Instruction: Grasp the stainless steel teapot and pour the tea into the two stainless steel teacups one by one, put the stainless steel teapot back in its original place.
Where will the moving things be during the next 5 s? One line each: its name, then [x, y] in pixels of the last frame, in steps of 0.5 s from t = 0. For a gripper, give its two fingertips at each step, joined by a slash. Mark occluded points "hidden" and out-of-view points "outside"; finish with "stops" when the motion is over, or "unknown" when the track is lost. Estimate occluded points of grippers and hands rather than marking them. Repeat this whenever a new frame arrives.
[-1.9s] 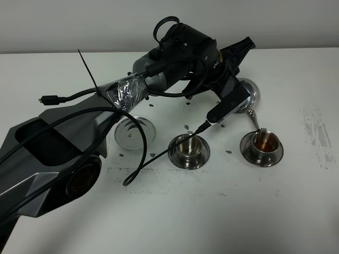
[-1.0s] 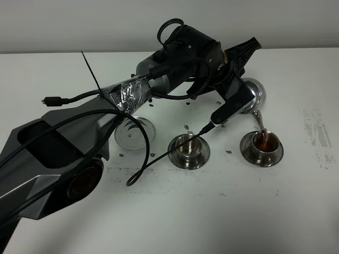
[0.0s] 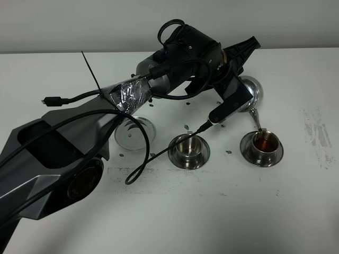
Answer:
stainless steel teapot: [244, 94] [244, 93] [244, 92] [245, 91] [245, 90] [246, 90] [247, 90] [247, 90] [243, 89] [238, 88] [235, 90]
black robot gripper: [226, 79]/[230, 75] [226, 78]/[230, 74] [226, 78]/[230, 74] [227, 77]/[231, 73] [227, 77]/[231, 73] [228, 76]/[232, 72] [227, 78]/[231, 73] [225, 81]/[229, 76] [222, 89]/[222, 84] [218, 99]/[215, 94] [216, 106]/[211, 101]

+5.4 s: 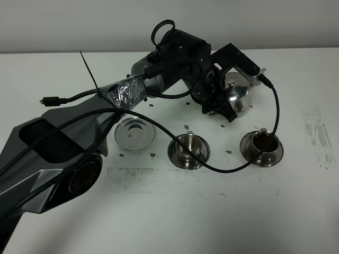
stainless steel teapot: [233, 93] [225, 78] [199, 79] [188, 71] [173, 64] [148, 79] [139, 95] [142, 105] [145, 112] [148, 110] [152, 107]
black robot gripper: [215, 110]/[210, 104] [203, 95]/[199, 90] [179, 94]/[174, 89] [168, 88]/[163, 82] [153, 83]/[148, 77] [128, 96]/[123, 91] [119, 106]/[115, 101] [119, 109]/[118, 103] [121, 109]/[122, 103] [125, 102]/[128, 96] [130, 96]/[133, 91]

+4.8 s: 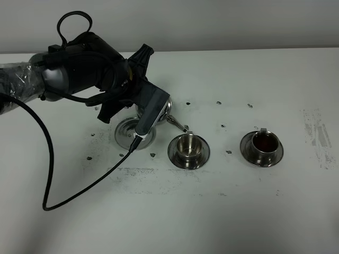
stainless steel teapot: [150, 107] [155, 107] [157, 106] [159, 104] [160, 102] [159, 100] [161, 99] [162, 98] [163, 97] stops
black robot gripper: [128, 97]/[131, 92] [133, 95]/[137, 90] [136, 92]/[140, 87] [138, 90]/[142, 86] [140, 89]/[144, 84] [140, 86]/[145, 81] [143, 85]/[148, 80] [144, 84]/[148, 80] [145, 83]/[149, 79] stops

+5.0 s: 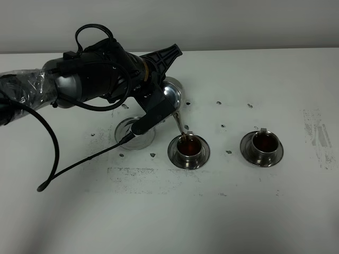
stainless steel teapot: [164, 96] [164, 96] [165, 96] [168, 96] [174, 95] [141, 75] [151, 82] [147, 82] [142, 82] [123, 94] [126, 104]
black robot gripper: [146, 82]/[150, 78] [146, 82]/[150, 78] [146, 82]/[151, 78] [147, 86]/[151, 81] [148, 95]/[149, 89] [126, 94]/[120, 89] [139, 101]/[133, 97] [134, 102]/[128, 98] [129, 102]/[123, 99] [111, 117]/[105, 114] [116, 126]/[110, 123]

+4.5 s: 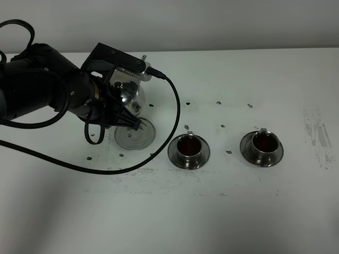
stainless steel teapot: [122, 94] [126, 105] [130, 115] [132, 121] stops
black robot gripper: [110, 117]/[104, 114] [116, 126]/[110, 123] [122, 135]/[116, 132] [126, 140]/[120, 138] [127, 141]/[121, 138] [128, 141]/[122, 139] [129, 141]/[121, 138] [134, 143]/[114, 136] [121, 143]/[98, 137] [73, 147]/[48, 141] [36, 150]/[11, 144]

